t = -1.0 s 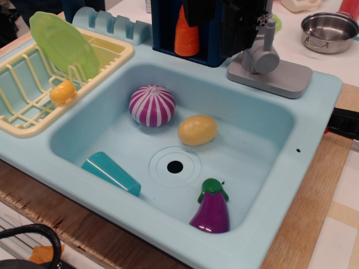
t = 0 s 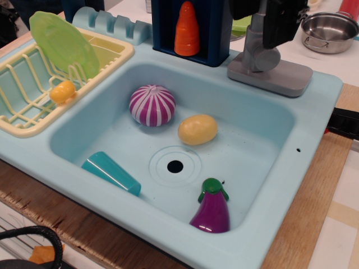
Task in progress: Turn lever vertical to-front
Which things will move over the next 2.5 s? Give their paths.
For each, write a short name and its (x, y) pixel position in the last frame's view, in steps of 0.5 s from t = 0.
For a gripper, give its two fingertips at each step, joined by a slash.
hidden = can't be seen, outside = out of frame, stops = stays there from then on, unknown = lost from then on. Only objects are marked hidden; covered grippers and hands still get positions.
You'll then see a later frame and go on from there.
gray faucet lever: (270, 36) (271, 34) (269, 36) (260, 48) (252, 58) (251, 61)
black robot gripper: (238, 19)/(270, 47) (256, 32)/(276, 46) (259, 38)/(274, 46) (249, 46)/(261, 53) (237, 54)/(250, 59) (233, 55)/(245, 62)

